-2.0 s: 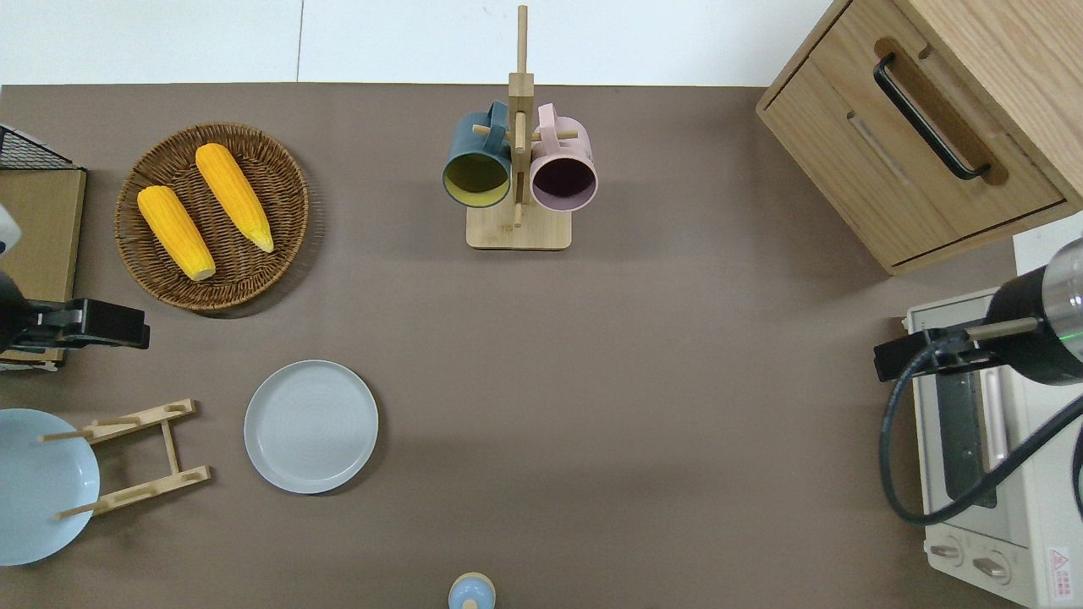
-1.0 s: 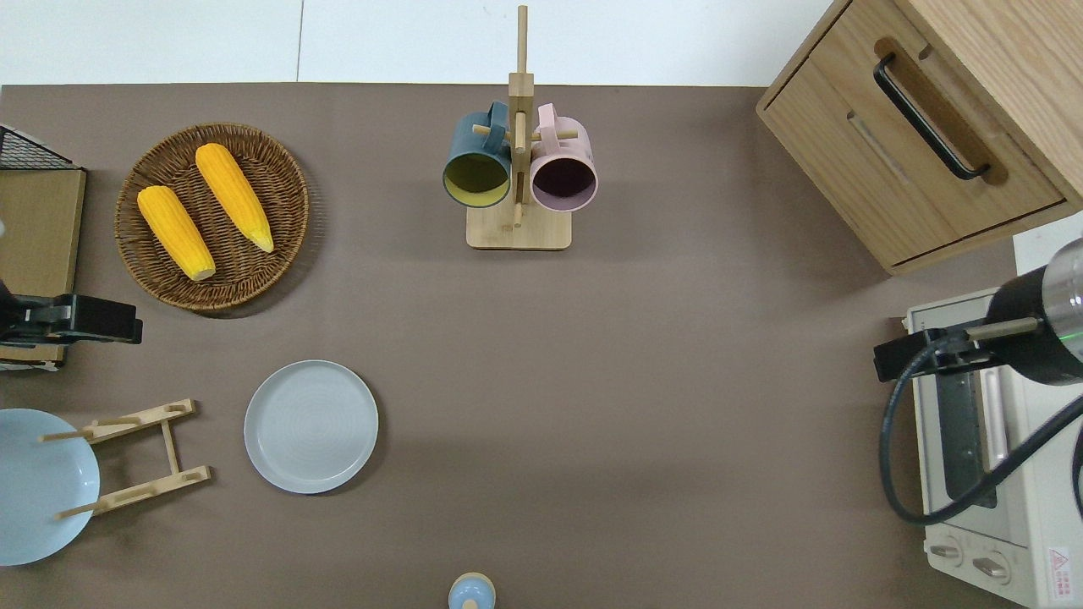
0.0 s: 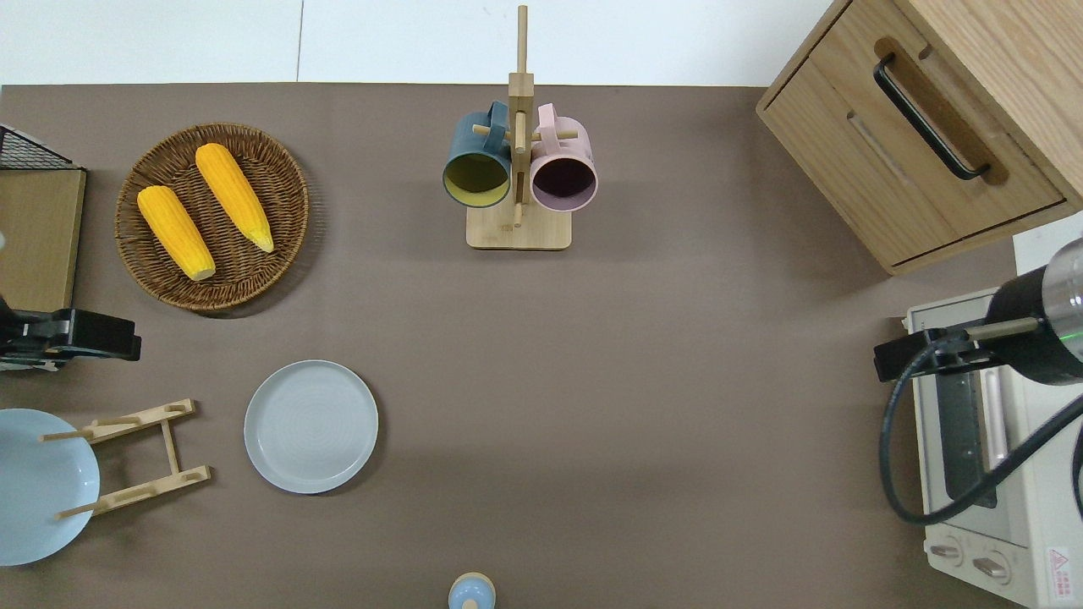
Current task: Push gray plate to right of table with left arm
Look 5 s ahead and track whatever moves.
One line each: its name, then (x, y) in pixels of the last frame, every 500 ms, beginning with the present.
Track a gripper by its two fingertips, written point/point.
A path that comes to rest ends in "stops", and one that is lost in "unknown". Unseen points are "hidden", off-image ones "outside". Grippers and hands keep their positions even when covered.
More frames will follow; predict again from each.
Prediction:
left gripper: (139, 342)/(139, 355) (136, 373)/(136, 387) (164, 392)/(164, 406) (215, 409)/(215, 422) (239, 427)/(239, 439) (248, 430)/(248, 442) (258, 428)/(258, 440) (270, 428)/(270, 440) (275, 429)/(275, 441) (268, 431)/(268, 443) (264, 429)/(264, 441)

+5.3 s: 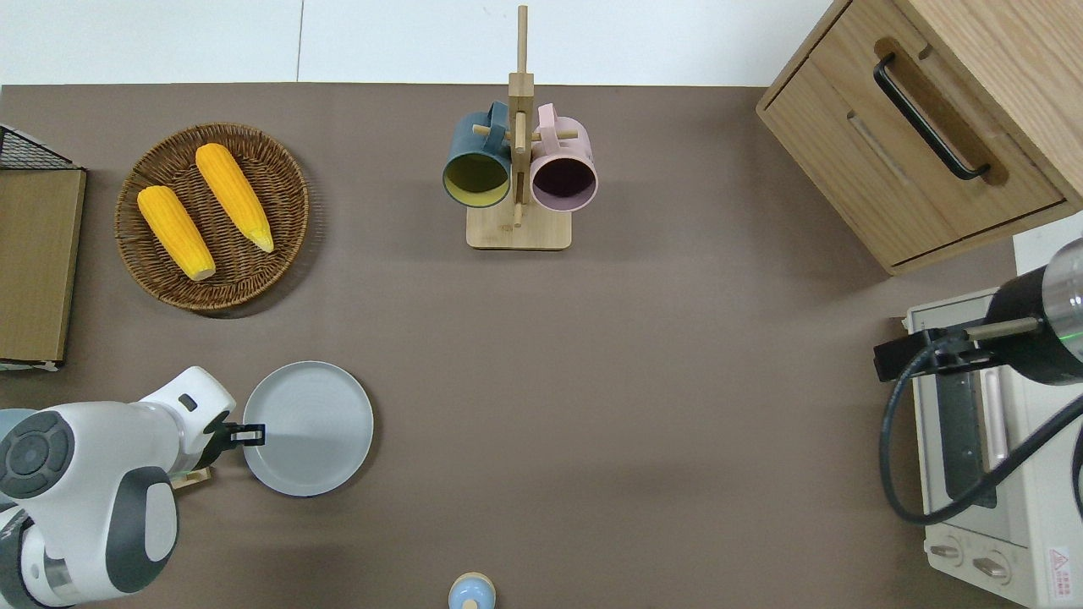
gray plate: (308, 428) (328, 429) (365, 428) (411, 423) (462, 415) (511, 410) (544, 408) (584, 405) (607, 404) (636, 406) (636, 406)
left gripper: (264, 428)/(264, 440) (286, 428)/(286, 440) (327, 426)/(327, 438) (376, 421)/(376, 433) (432, 414)/(432, 426) (485, 409)/(485, 421) (521, 408)/(521, 420) (566, 405)/(566, 417) (591, 404)/(591, 416) (619, 406)/(619, 418) (619, 406)/(619, 418)

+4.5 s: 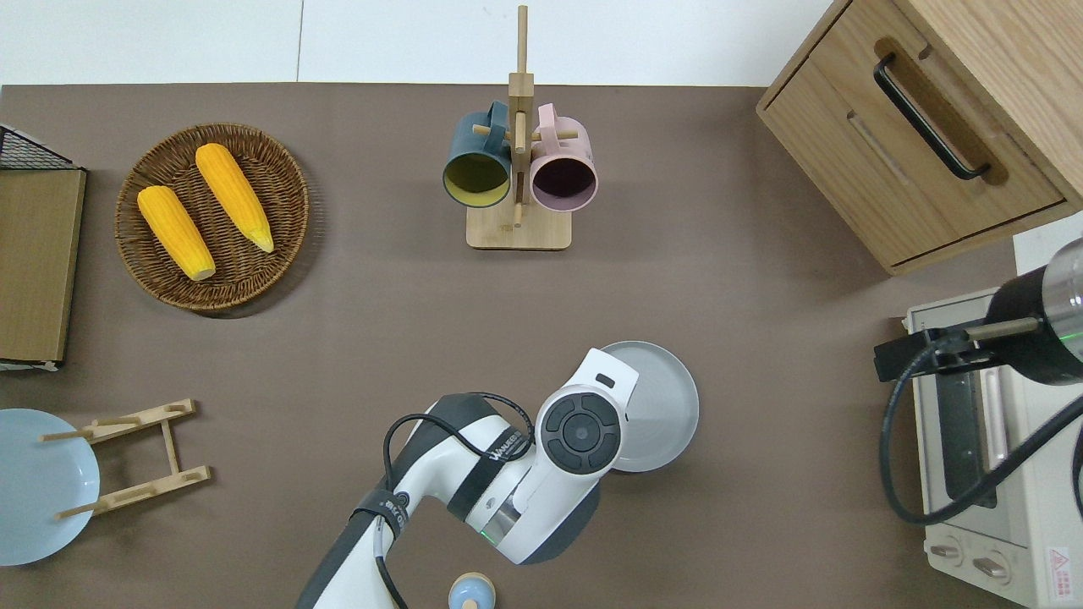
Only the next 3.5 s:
left gripper: (619, 406)/(619, 418) (619, 406)/(619, 418) (623, 404)/(624, 415) (602, 397)/(603, 408) (580, 391)/(580, 403) (408, 370)/(408, 385) (274, 355)/(273, 370) (143, 341)/(141, 355)

